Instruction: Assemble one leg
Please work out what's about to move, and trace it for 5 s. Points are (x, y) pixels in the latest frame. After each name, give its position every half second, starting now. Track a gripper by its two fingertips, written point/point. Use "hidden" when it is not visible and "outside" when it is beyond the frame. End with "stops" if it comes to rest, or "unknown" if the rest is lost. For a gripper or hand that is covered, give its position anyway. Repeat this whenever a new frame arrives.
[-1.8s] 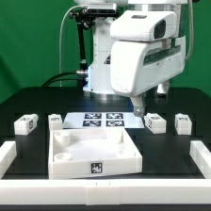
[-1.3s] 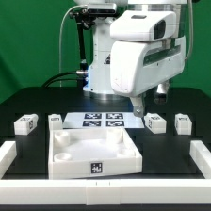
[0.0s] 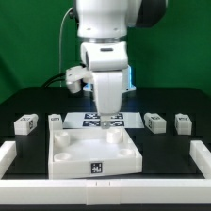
white square tabletop: (93, 151) (93, 151) (93, 151) (93, 150) (92, 148) (92, 148) (95, 149) (106, 151) (121, 153) (137, 156) (151, 159)
robot gripper: (105, 129)/(106, 115) (95, 132)/(96, 119) (90, 136)/(90, 124) (91, 139)/(90, 130) (90, 135)/(90, 132) (90, 135)/(89, 132) (93, 135)/(93, 132) (104, 137)/(104, 134) (119, 139)/(118, 136) (133, 141)/(132, 138) (146, 144)/(145, 141)

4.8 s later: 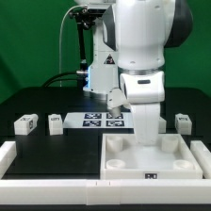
white square tabletop: (147, 158) (156, 161) stops
robot gripper: (143, 143)/(142, 140) (151, 146)/(150, 143) (151, 151)/(147, 138) (151, 153)/(146, 135) (151, 141)/(147, 124) (151, 124)/(154, 111) (151, 123)/(167, 113) (151, 122)/(180, 116) (168, 119)/(200, 114) (172, 116)/(207, 113) (168, 114)/(204, 112)

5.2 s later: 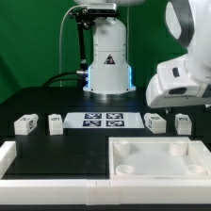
white table leg with tags: (183, 124) (183, 124) (184, 124) (184, 123) (185, 122) (183, 110) (184, 98) (184, 102) (178, 100) (183, 104) (187, 108)
robot gripper: (167, 113)/(203, 111) (167, 120)/(202, 118) (170, 122)/(199, 120) (174, 124)/(196, 123) (176, 124)/(193, 123) (175, 112)/(192, 111) (175, 100)/(193, 98) (175, 102)/(194, 100) (168, 97)/(189, 94) (172, 99)/(194, 96) (176, 103)/(199, 99)

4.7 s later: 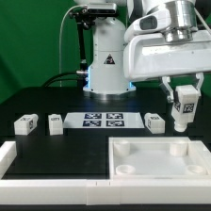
white table leg with tags: (185, 107) (188, 108) (194, 115) (198, 127) (197, 129) (197, 135) (197, 141) (196, 147) (196, 150) stops
robot gripper: (174, 102)/(197, 98) (177, 103)/(200, 99) (182, 109)/(207, 105) (186, 120)/(209, 115) (186, 123)/(209, 117) (185, 129)/(209, 124) (185, 135)/(209, 130) (184, 141)/(209, 136) (181, 145)/(209, 139) (178, 146)/(209, 139) (174, 147)/(209, 138)

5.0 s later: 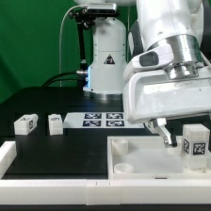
robot gripper: (174, 147)/(209, 138) (174, 143)/(209, 135) (179, 143)/(209, 134) (175, 147)/(209, 136) (165, 148)/(209, 139) (177, 145)/(209, 136) (180, 147)/(209, 140) (185, 148)/(208, 142) (181, 146)/(207, 145) (180, 145)/(208, 148) (181, 144)/(209, 152)

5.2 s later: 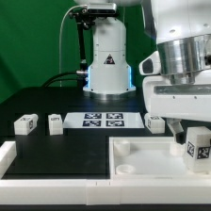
robot gripper: (181, 143)/(209, 154) (177, 148)/(209, 147) (175, 153)/(209, 144) (180, 152)/(208, 145) (182, 151)/(206, 149) (182, 149)/(205, 152) (185, 146)/(203, 155) (180, 147)/(207, 152) (175, 148)/(209, 146) (180, 151)/(209, 142) (188, 150)/(209, 145)

